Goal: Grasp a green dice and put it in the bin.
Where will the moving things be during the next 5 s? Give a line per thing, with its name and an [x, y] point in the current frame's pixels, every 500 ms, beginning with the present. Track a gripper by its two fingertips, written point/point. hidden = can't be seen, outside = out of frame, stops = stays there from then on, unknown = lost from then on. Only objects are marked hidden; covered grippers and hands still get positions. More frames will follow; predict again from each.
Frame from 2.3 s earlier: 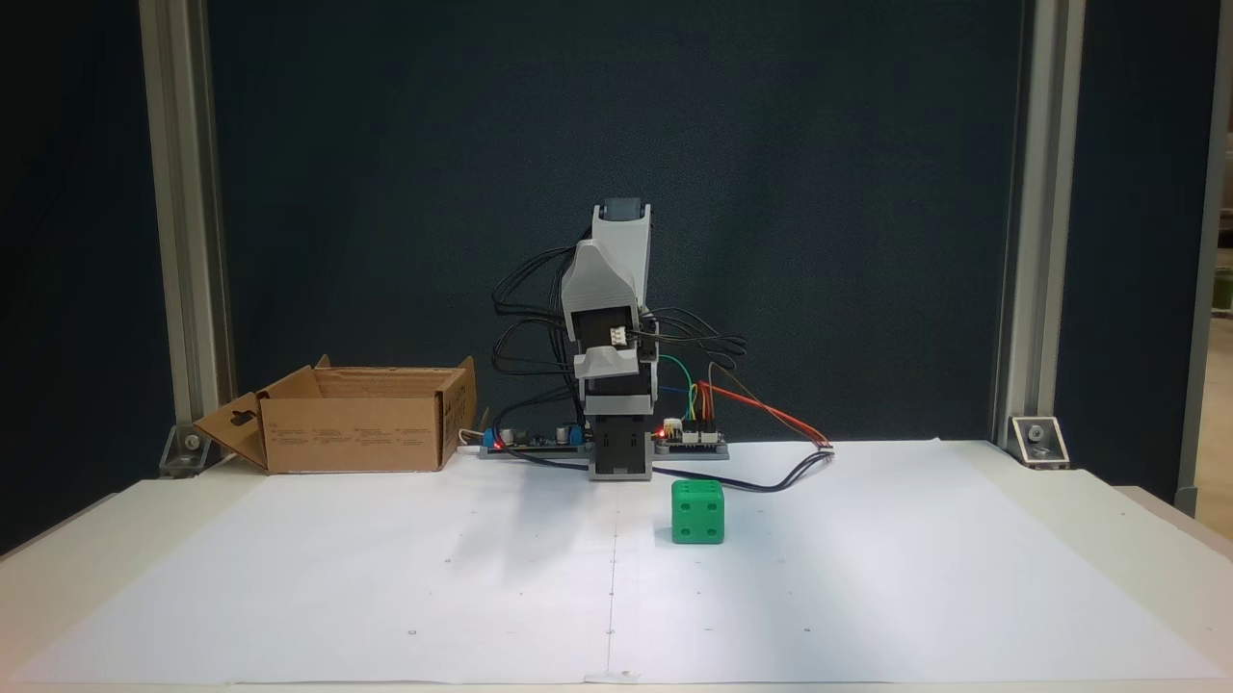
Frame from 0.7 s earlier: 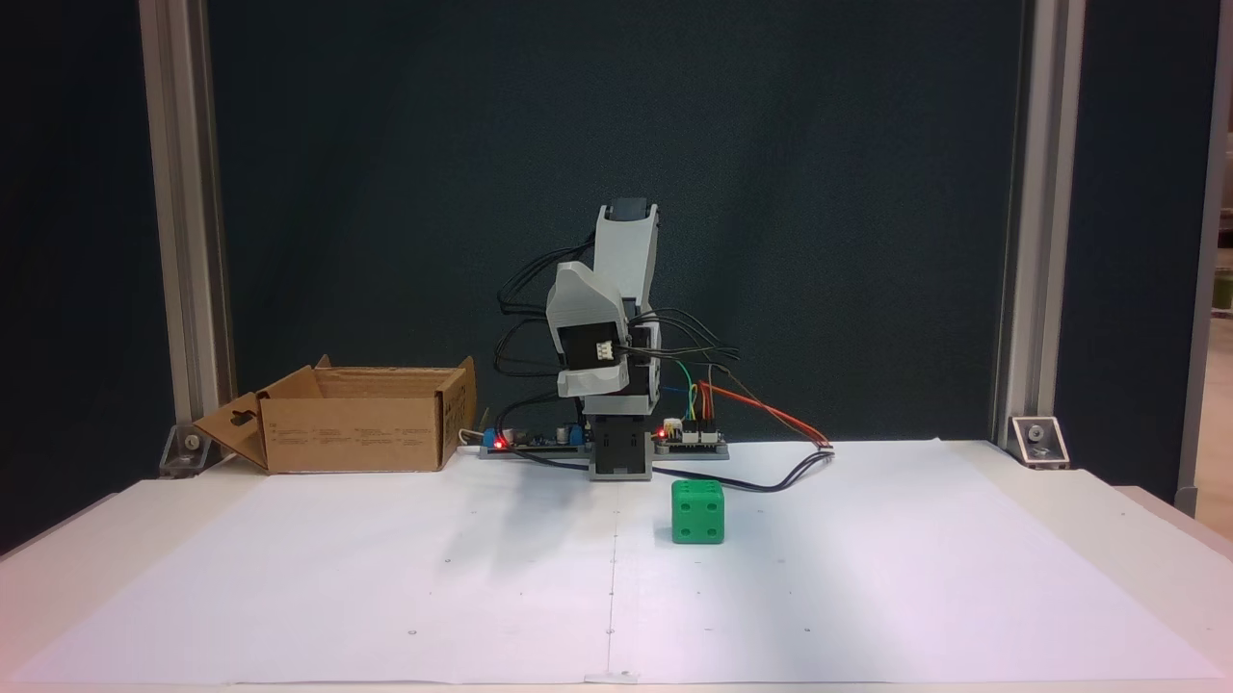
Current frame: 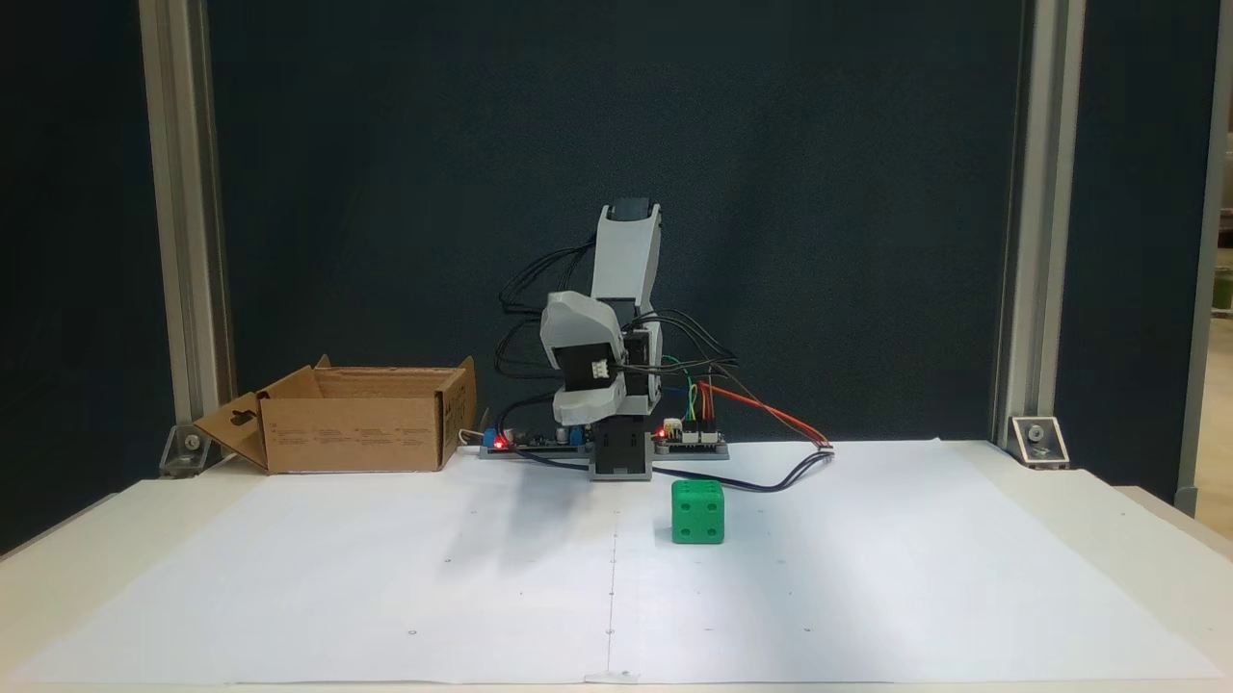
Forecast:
robot gripper: [555, 300]/[568, 410] [599, 339]/[608, 425] [637, 369]/[641, 423] [659, 374]/[656, 373] [692, 404]/[686, 399] [694, 420]/[688, 415] [693, 434]/[687, 429] [697, 455]/[689, 447] [701, 482]/[691, 471] [703, 515]/[693, 501] [698, 535]/[690, 517]

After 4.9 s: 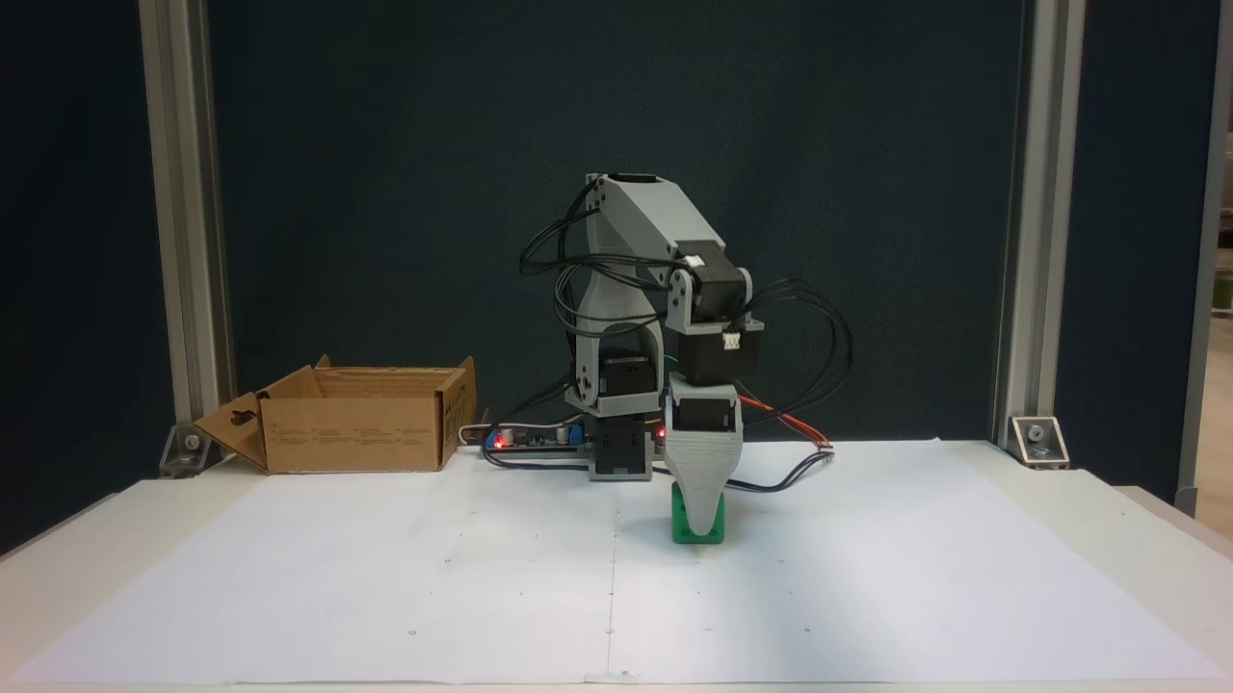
green dice: [697, 512] [697, 512] [697, 512] [696, 512] [620, 403] [545, 295] [430, 329] [360, 350] hidden hidden hidden
robot gripper: [701, 533]/[692, 516] [686, 541]/[682, 522] [690, 551]/[684, 526] [688, 547]/[684, 527] [599, 424]/[625, 427] [511, 302]/[566, 327] [399, 338]/[456, 353] [323, 373]/[390, 380] [284, 316]/[363, 352] [340, 266]/[403, 341] [539, 400]/[574, 464]

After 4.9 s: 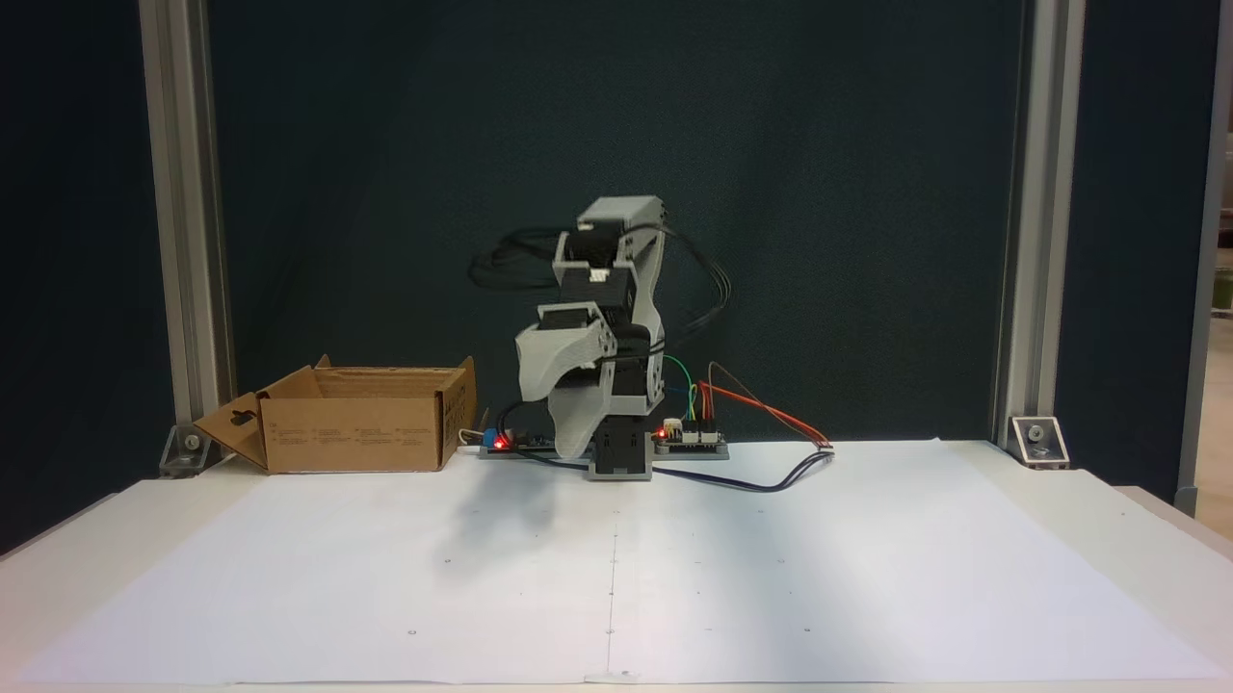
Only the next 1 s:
robot gripper: [530, 397]/[568, 456] [578, 412]/[599, 497] [575, 354]/[594, 445]

